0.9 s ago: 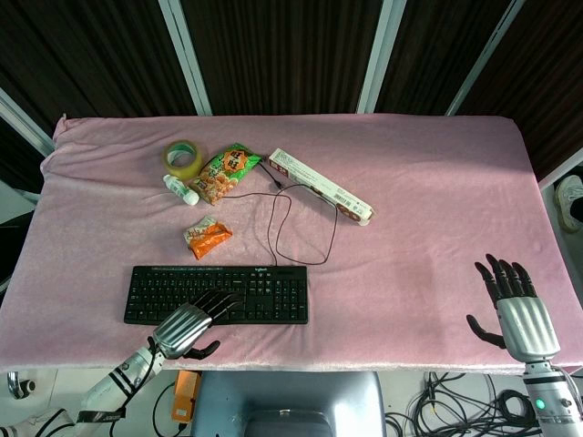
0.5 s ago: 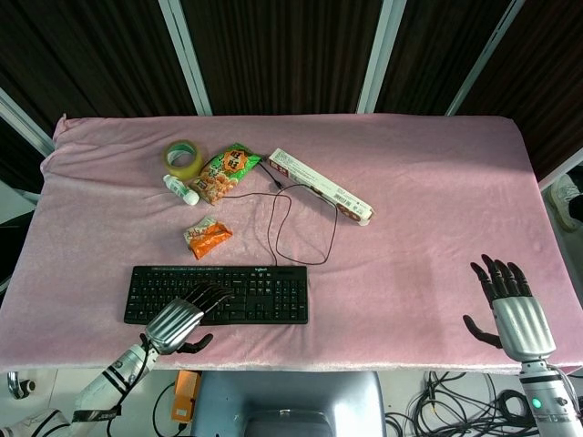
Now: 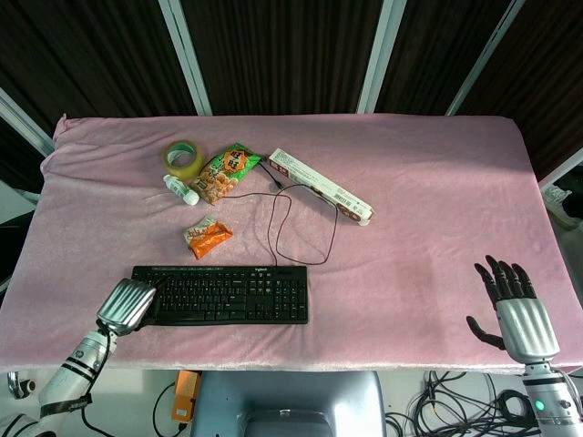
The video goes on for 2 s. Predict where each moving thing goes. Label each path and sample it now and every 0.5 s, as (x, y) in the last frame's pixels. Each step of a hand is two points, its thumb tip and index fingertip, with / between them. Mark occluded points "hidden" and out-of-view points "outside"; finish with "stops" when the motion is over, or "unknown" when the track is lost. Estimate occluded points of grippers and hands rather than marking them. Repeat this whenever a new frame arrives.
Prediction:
left robot hand: (153, 319)/(170, 277) (124, 307)/(140, 276) (120, 301)/(136, 278) (118, 299)/(135, 279) (116, 293)/(132, 267)

